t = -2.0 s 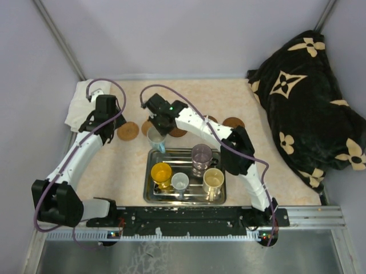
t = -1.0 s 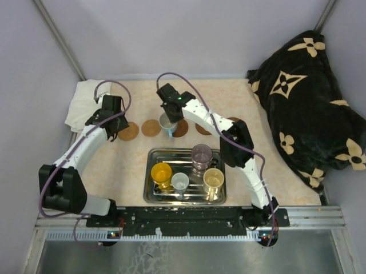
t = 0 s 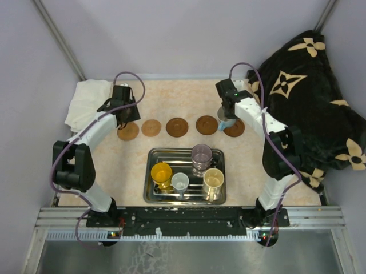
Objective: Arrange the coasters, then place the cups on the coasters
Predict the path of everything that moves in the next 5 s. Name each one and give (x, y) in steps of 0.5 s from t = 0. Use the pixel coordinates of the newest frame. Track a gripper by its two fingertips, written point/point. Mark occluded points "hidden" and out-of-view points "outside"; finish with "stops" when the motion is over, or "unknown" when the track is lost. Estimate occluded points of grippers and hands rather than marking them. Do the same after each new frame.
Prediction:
light blue mug: (226, 118) (233, 119) (233, 118) (233, 118) (234, 119) (235, 121) (235, 121) (236, 121) hidden hidden hidden
robot's left gripper: (132, 118)/(138, 117) (135, 116)/(141, 115) (135, 116)/(141, 115) (134, 116)/(140, 115) (134, 117)/(140, 116) (134, 118)/(140, 117) (134, 118)/(140, 117) (135, 117)/(141, 116) (140, 117)/(146, 116) stops
robot's right gripper: (236, 117)/(237, 117) (242, 120)/(243, 120) (242, 120)/(243, 120) (241, 121)/(243, 121) (242, 121)/(244, 122) (237, 121)/(247, 124) (238, 117)/(249, 120) (238, 111)/(250, 113) (215, 112)/(227, 112) (206, 131)/(216, 129) (202, 134)/(212, 132)

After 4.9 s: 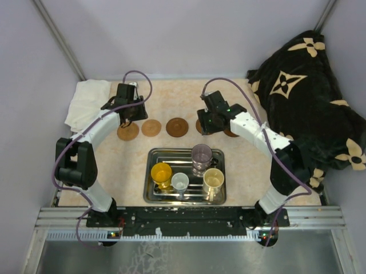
purple mug: (202, 157) (202, 157) (202, 157) (197, 154) (197, 145) (195, 120) (199, 117) (203, 115) (206, 118) stops
robot's right gripper: (203, 132)/(212, 130) (203, 141)/(212, 138) (200, 149)/(209, 146) (204, 151)/(205, 150) (206, 142)/(207, 142) (205, 118)/(205, 118) (213, 110)/(213, 110) (212, 114)/(213, 114) (216, 118)/(216, 118) (215, 120)/(216, 120) (213, 121)/(222, 121)

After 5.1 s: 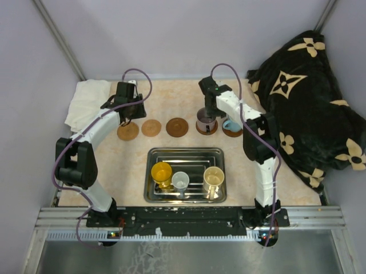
cream mug: (213, 180) (213, 180) (213, 180) (213, 180) (213, 180) (213, 180) (213, 180) (210, 174) (201, 140) (183, 118) (179, 118)
robot's left gripper: (139, 115)/(145, 114) (139, 115)/(145, 114) (139, 115)/(145, 114) (138, 117)/(145, 115) (138, 117)/(145, 116) (138, 117)/(145, 116) (138, 117)/(145, 116) (137, 117)/(144, 116) (135, 116)/(142, 115) (133, 114)/(140, 113) (127, 113)/(135, 112)
robot's right gripper: (213, 117)/(221, 117) (211, 109)/(220, 109) (201, 104)/(210, 102) (210, 133)/(221, 130) (215, 170)/(227, 168) (213, 172)/(225, 170) (216, 176)/(222, 175) (220, 172)/(221, 172) (208, 141)/(210, 140) (186, 108)/(187, 108) (186, 112)/(186, 111)

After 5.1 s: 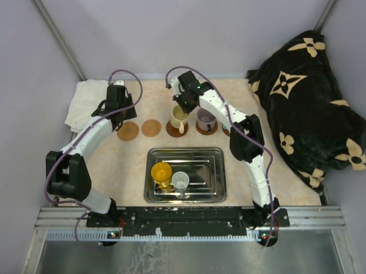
robot's left gripper: (127, 113)/(134, 112) (126, 114)/(134, 112) (125, 114)/(133, 112) (126, 114)/(133, 112) (126, 114)/(133, 112) (126, 115)/(134, 113) (125, 117)/(134, 115) (133, 141)/(147, 139) (143, 161)/(157, 160) (146, 169)/(159, 167) (154, 160)/(167, 161)
robot's right gripper: (185, 112)/(185, 111) (183, 113)/(184, 112) (182, 115)/(183, 114) (176, 119)/(182, 111) (176, 113)/(185, 102) (180, 100)/(187, 94) (189, 78)/(194, 77) (198, 125)/(203, 123) (205, 130)/(211, 127) (208, 136)/(213, 133) (214, 140)/(220, 138)

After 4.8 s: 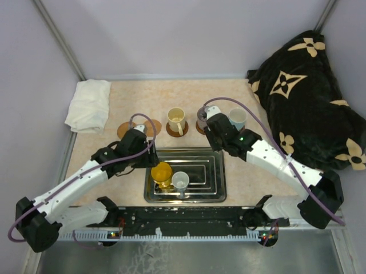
small grey cup: (180, 182) (180, 182) (180, 182) (180, 182) (176, 181) (175, 179) hidden hidden (154, 124) (146, 119) (143, 116)
robot's left gripper: (147, 162)/(159, 162) (169, 162)/(181, 166) (178, 174)/(187, 180) (180, 182)/(189, 187) (181, 184)/(183, 185) (181, 181)/(181, 181) (186, 168)/(186, 168) (177, 145)/(177, 145) (158, 124)/(158, 124) (151, 118)/(151, 118) (150, 115)/(150, 115)
robot's right gripper: (213, 141)/(218, 139) (214, 138)/(219, 135) (214, 136)/(219, 133) (215, 136)/(221, 133) (216, 134)/(222, 132) (215, 132)/(222, 129) (214, 130)/(221, 128) (217, 126)/(225, 123) (217, 119)/(224, 117) (215, 104)/(222, 102) (217, 101)/(223, 100)

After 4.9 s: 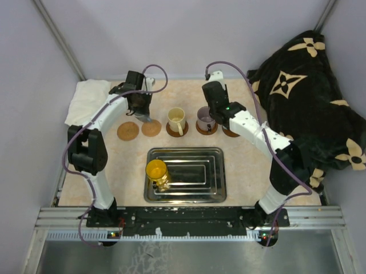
small grey cup: (142, 115) (145, 120) (148, 123) (148, 122) (148, 121) (148, 120) (148, 120) (148, 120) (148, 120) (148, 120) hidden
yellow glass mug: (157, 172) (157, 172) (157, 172) (157, 172) (157, 172) (157, 172) (157, 172) (157, 172) (157, 172) (160, 167) (162, 150)
robot's left gripper: (149, 114)/(149, 114) (152, 120)/(152, 120) (153, 123)/(154, 123) (151, 118)/(154, 119) (149, 118)/(156, 120) (147, 108)/(157, 111) (142, 112)/(156, 115) (142, 155)/(156, 157) (146, 167)/(155, 168) (152, 168)/(152, 168) (150, 151)/(150, 151)

